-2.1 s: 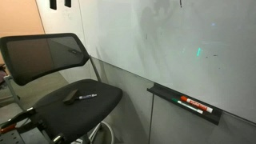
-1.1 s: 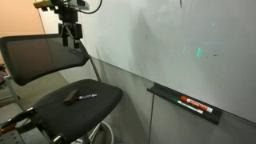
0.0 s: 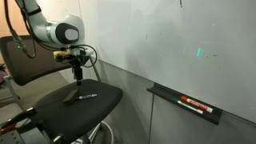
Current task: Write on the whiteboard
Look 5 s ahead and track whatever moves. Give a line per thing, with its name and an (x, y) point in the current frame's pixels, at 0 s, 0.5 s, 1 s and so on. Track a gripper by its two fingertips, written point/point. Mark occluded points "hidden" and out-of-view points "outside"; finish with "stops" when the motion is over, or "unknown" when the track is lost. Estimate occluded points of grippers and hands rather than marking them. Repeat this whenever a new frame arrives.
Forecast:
purple-capped marker: (86, 97) (86, 97) (86, 97) (86, 97) (86, 97) (86, 97) (86, 97) (86, 96) (87, 88) (93, 75) (98, 59)
gripper: (79, 85)/(76, 79) (82, 91)/(79, 86) (85, 96)/(82, 90) (86, 100)/(84, 94) (89, 99)/(87, 93) (89, 99)/(88, 96) (89, 99)/(89, 98) (89, 98)/(88, 97) (91, 90)/(91, 89) (98, 78)/(97, 78) (104, 61)/(102, 62)

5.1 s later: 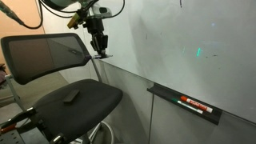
purple-capped marker: (98, 57) (101, 40) (112, 37) (123, 34) (127, 33) (127, 31) (131, 34) (135, 36) (136, 36) (137, 36) (130, 38)
gripper: (104, 59)/(102, 59) (107, 41)/(104, 42) (120, 40)/(118, 41) (131, 35)/(128, 36) (134, 34)/(131, 35) (133, 32)/(131, 33) (138, 34)/(136, 36) (142, 37)/(140, 39) (143, 36)/(141, 38) (143, 36)/(141, 38) (140, 36)/(137, 38)

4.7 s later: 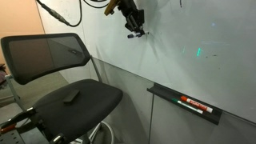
purple-capped marker: (136, 35) (124, 42) (114, 48) (119, 43) (122, 41) (124, 44) (130, 50) (136, 55) (142, 57) (134, 54) (107, 60)
gripper: (144, 35)/(141, 36) (131, 43)/(129, 45) (121, 49)/(118, 50) (124, 44)/(121, 46) (127, 40)/(125, 41) (128, 42)/(126, 44) (133, 47)/(131, 48) (140, 51)/(137, 53) (148, 53)/(146, 54) (140, 49)/(138, 50) (106, 51)/(104, 52)

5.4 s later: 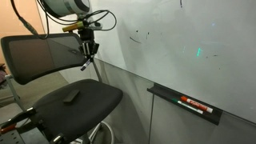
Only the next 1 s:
purple-capped marker: (86, 64) (80, 83) (75, 96)
gripper: (92, 62)/(90, 62) (85, 82)/(83, 81) (79, 93)/(75, 91)

